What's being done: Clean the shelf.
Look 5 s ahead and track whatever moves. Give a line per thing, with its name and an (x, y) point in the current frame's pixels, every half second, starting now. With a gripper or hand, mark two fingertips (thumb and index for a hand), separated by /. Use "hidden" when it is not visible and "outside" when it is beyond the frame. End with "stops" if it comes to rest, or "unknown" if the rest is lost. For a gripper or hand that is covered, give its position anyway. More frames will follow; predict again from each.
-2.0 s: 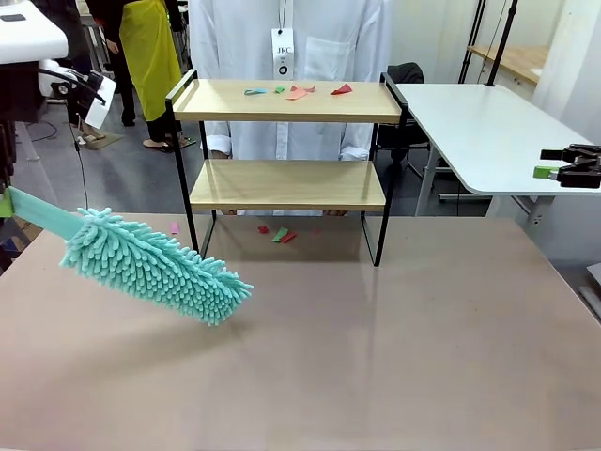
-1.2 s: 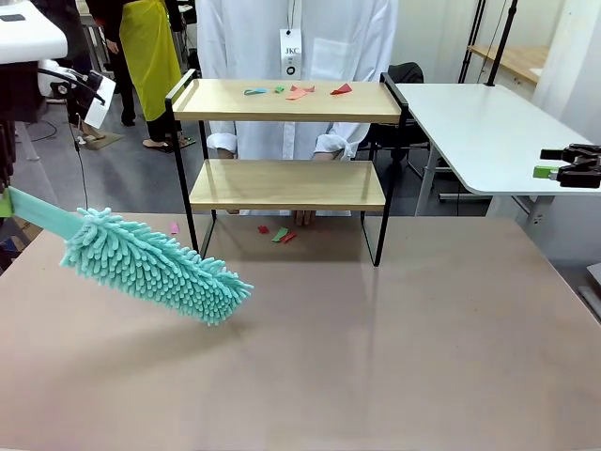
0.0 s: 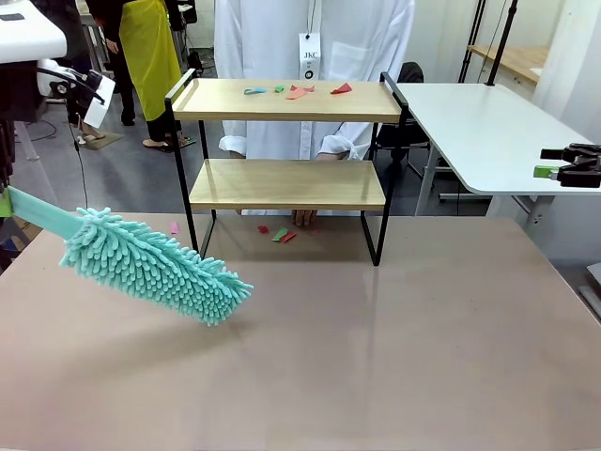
teal microfiber duster: (131, 257) (137, 256) (209, 266) (264, 274) (295, 279) (305, 266) (328, 261) (339, 259) (342, 254) stops
hand on the right: (294, 215)/(299, 225) (293, 215)/(299, 225) (294, 215)/(299, 225) (305, 211)/(309, 221) (334, 199)/(333, 212) (335, 199)/(335, 212) outside outside outside outside outside
robot's left gripper: outside/(1, 207) (9, 213)/(12, 207) (91, 249)/(92, 244) (201, 298)/(197, 294) (235, 305)/(230, 301) (256, 300)/(250, 297) (301, 307)/(294, 306) (331, 303)/(323, 302) (340, 294)/(333, 293) (346, 293)/(339, 293) (361, 308)/(354, 308)

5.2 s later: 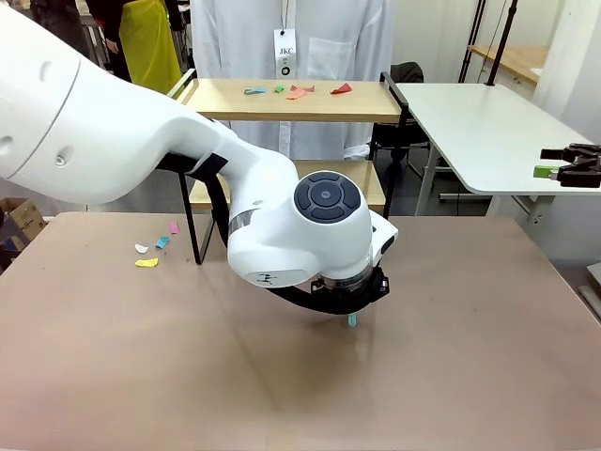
teal microfiber duster: (346, 254) (341, 251) (309, 248) (272, 246) (233, 242) (219, 241) (221, 243) (224, 244) (235, 245) (264, 247) (267, 246)
robot's left gripper: (359, 305)/(352, 305) (352, 300)/(346, 300) (318, 295)/(312, 295) (275, 292)/(268, 292) (208, 292)/(201, 291) (200, 284)/(193, 283) (205, 287)/(198, 286) (205, 289)/(198, 288) (221, 277)/(214, 276) (230, 287)/(225, 285) (205, 273)/(201, 270)

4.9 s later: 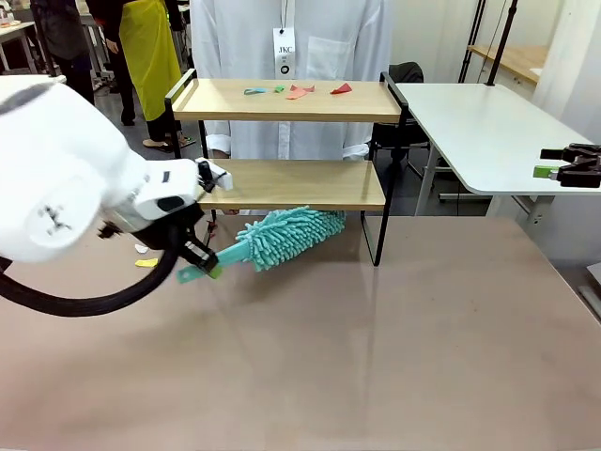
teal microfiber duster: (274, 241) (240, 262) (179, 252) (129, 235) stops
hand on the left: (235, 200)/(235, 213) (235, 200)/(235, 213) (235, 200)/(235, 213) (235, 200)/(235, 213) (235, 200)/(235, 213) (235, 200)/(235, 213) (235, 200)/(235, 213) (236, 200)/(236, 213) (238, 200)/(238, 213) (244, 200)/(243, 214) (248, 200)/(248, 214)
hand on the right: (336, 200)/(336, 213) (336, 200)/(336, 213) (335, 200)/(335, 213) (335, 200)/(335, 213) (335, 200)/(335, 213) (336, 200)/(336, 213) (328, 174)/(328, 183) (286, 73)/(277, 67) (275, 75)/(257, 76) (274, 81)/(258, 82) (274, 81)/(258, 82)
robot's left gripper: (215, 274)/(212, 270) (159, 286)/(157, 282) (79, 256)/(79, 250) (1, 211)/(2, 204) stops

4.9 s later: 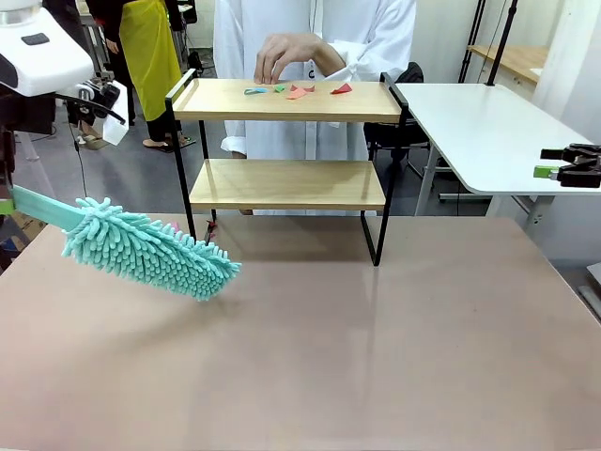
teal microfiber duster: (126, 241) (133, 234) (176, 163) (228, 75) (286, 0) hidden (357, 0) (393, 13) (388, 25) (381, 58) (381, 74)
hand on the left: (250, 200)/(250, 214) (240, 199)/(239, 213) stops
hand on the right: (274, 81)/(258, 82) (274, 81)/(258, 82) (300, 109)/(293, 114) (333, 144)/(336, 153) (337, 198)/(338, 211) (333, 201)/(333, 214) stops
robot's left gripper: outside/(1, 202) (2, 209)/(3, 202) (21, 178)/(22, 172) (90, 87)/(89, 84) outside outside outside (412, 35)/(400, 36) (411, 53)/(401, 56) (406, 95)/(397, 97) (404, 114)/(396, 116)

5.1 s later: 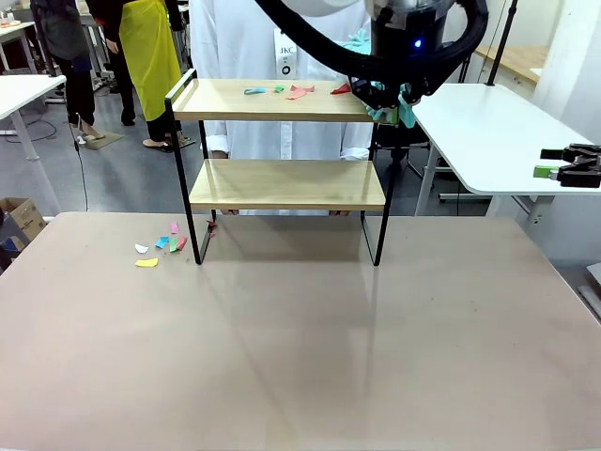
teal microfiber duster: (381, 77) (363, 77) (316, 73) (255, 73) (198, 55) (141, 38) (147, 51) (175, 5) (193, 19) (222, 68) (238, 195)
blue paper scrap: (255, 91) (255, 91) (255, 91) (225, 91) hidden hidden (192, 229) stops
small green paper scrap: (279, 89) (279, 89) (266, 87) hidden hidden (148, 225) stops
salmon paper strip: (297, 95) (297, 95) (284, 95) (227, 98) (185, 165) (144, 233) (137, 299) stops
twisted coral paper scrap: (302, 88) (302, 88) (278, 86) hidden hidden (165, 230) stops
red triangular paper scrap: (342, 89) (333, 91) (291, 90) hidden hidden (143, 241) stops
robot's left gripper: (404, 114)/(396, 116) (379, 112)/(371, 114) (329, 108)/(320, 109) (270, 111)/(261, 111) (182, 111)/(173, 109) (143, 73)/(132, 70) (152, 86)/(142, 83) (172, 35)/(161, 34) (143, 59)/(136, 59) (116, 98)/(113, 95) (117, 176)/(118, 172)

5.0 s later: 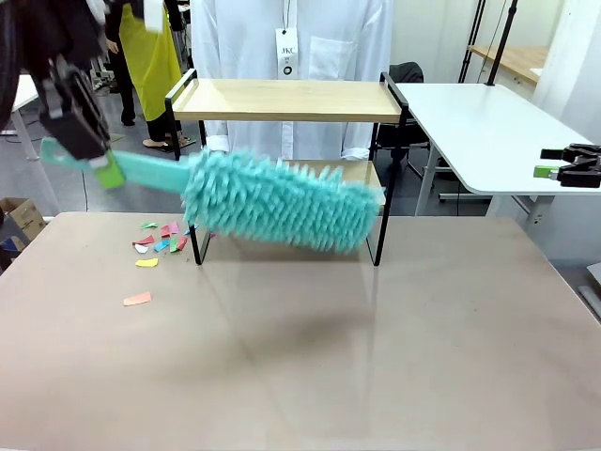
teal microfiber duster: (238, 195) (204, 255) (184, 266) (181, 268) (181, 269) (197, 255) (241, 233) (285, 232) (306, 236) stops
robot's left gripper: (117, 176)/(118, 172) (90, 228)/(92, 222) (72, 236)/(74, 231) (73, 237)/(75, 232) (73, 237)/(74, 231) (73, 230)/(75, 224) (131, 232)/(131, 227) (176, 249)/(177, 244) (184, 252)/(186, 246) stops
robot's right gripper: (542, 155)/(536, 170) (542, 155)/(536, 170) (542, 155)/(536, 170) (542, 155)/(536, 170) (542, 155)/(536, 170) (547, 140)/(542, 155) (550, 77)/(560, 91) (510, 91)/(539, 93) (470, 121)/(494, 122) (471, 125)/(496, 128) (439, 150)/(452, 164)

